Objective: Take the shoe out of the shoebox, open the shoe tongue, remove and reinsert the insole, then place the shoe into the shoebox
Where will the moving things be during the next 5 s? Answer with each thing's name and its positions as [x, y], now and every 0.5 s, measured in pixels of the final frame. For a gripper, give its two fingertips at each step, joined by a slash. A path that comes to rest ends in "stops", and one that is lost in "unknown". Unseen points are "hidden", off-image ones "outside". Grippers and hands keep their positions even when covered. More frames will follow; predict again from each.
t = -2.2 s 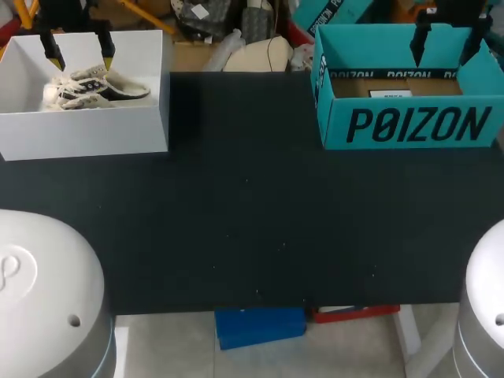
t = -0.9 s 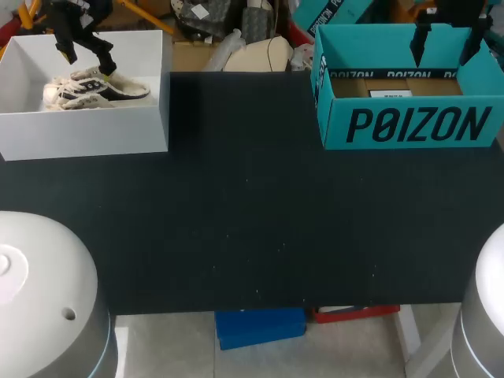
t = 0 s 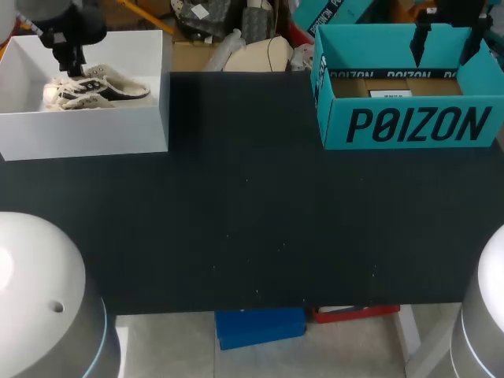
black and white canvas shoe: [92, 117] [92, 117] [92, 117] [92, 117] [92, 113] [91, 90] [116, 65] [173, 90] [230, 143] [245, 175] [244, 192]
robot's left gripper: [82, 63]/[83, 77] [88, 75]/[82, 87] [98, 91]/[94, 102] [99, 108]/[95, 117] [102, 116]/[100, 119] [100, 88]/[99, 89] [121, 46]/[120, 47] [194, 74]/[194, 75] [242, 131]/[241, 132] [254, 168]/[253, 169] [258, 185]/[257, 193]

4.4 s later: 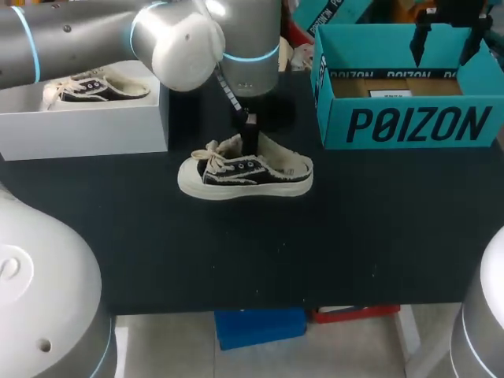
black and white canvas shoe: [245, 172] [244, 189] [244, 202] stops
robot's left gripper: [253, 159]/[253, 160] [254, 188]/[254, 192] [255, 148]/[248, 174] [207, 134]/[195, 165] [200, 136]/[188, 168] [198, 134]/[186, 166] [183, 145]/[173, 179] stops
robot's right gripper: [418, 64]/[458, 64] [418, 64]/[458, 64] [418, 64]/[458, 64] [418, 64]/[458, 64] [418, 64]/[458, 64] [418, 64]/[458, 64] [418, 64]/[458, 64] [374, 87]/[411, 78] [360, 131]/[385, 106] [337, 144]/[345, 112] [344, 150]/[335, 116]

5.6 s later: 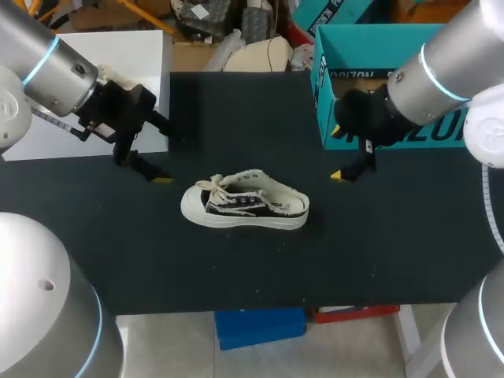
robot's left gripper: [183, 146]/[172, 180] [182, 146]/[172, 180] [183, 146]/[172, 180] [182, 146]/[172, 180] [182, 146]/[172, 180] [183, 146]/[172, 180] [182, 146]/[172, 180] [182, 146]/[172, 180] [183, 146]/[172, 180] [190, 140]/[182, 174] [212, 146]/[218, 178]
robot's right gripper: [333, 177]/[334, 141] [324, 183]/[327, 148] [313, 206]/[318, 171] [306, 216]/[308, 182] [299, 217]/[303, 184] [295, 221]/[299, 189] [290, 223]/[295, 192] [286, 224]/[292, 193] [283, 225]/[288, 195] stops

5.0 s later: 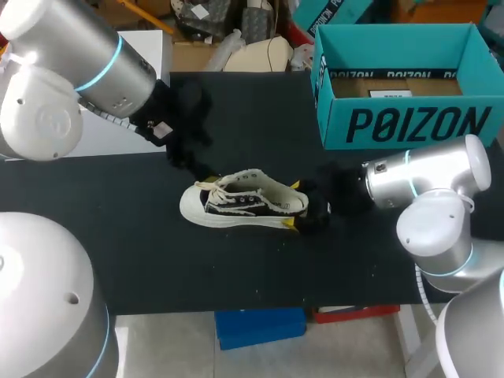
robot's left gripper: [212, 146]/[218, 178] [211, 146]/[226, 175] [205, 151]/[236, 169] [203, 157]/[244, 163] [210, 166]/[252, 172] [222, 176]/[263, 183] [223, 182]/[262, 192] [216, 185]/[253, 198] [224, 187]/[245, 197] [237, 190]/[239, 191] [243, 179]/[244, 179]

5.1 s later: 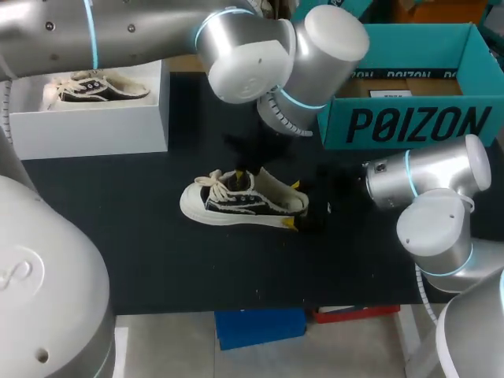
robot's left gripper: [240, 176]/[241, 176] [211, 176]/[212, 176] [189, 178]/[201, 179] [161, 175]/[201, 180] [143, 182]/[184, 186] [155, 173]/[195, 183] [201, 146]/[220, 153] [244, 155]/[244, 155] [245, 155]/[245, 155] [255, 142]/[255, 142] [250, 149]/[250, 149]

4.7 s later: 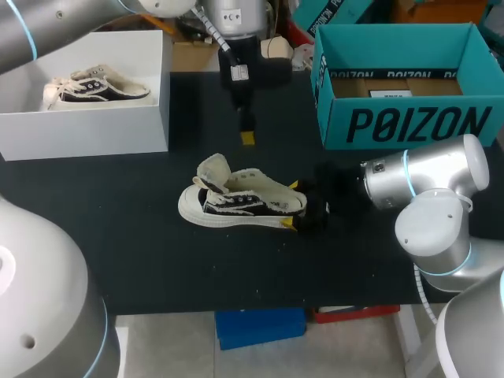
robot's left gripper: [251, 145]/[251, 145] [252, 152]/[252, 152] [244, 160]/[244, 160] [247, 165]/[247, 165] [248, 169]/[248, 169] [251, 183]/[251, 183] [251, 201]/[251, 201] [250, 208]/[250, 208] [256, 213]/[256, 213] [258, 218]/[258, 218] [262, 215]/[261, 219]

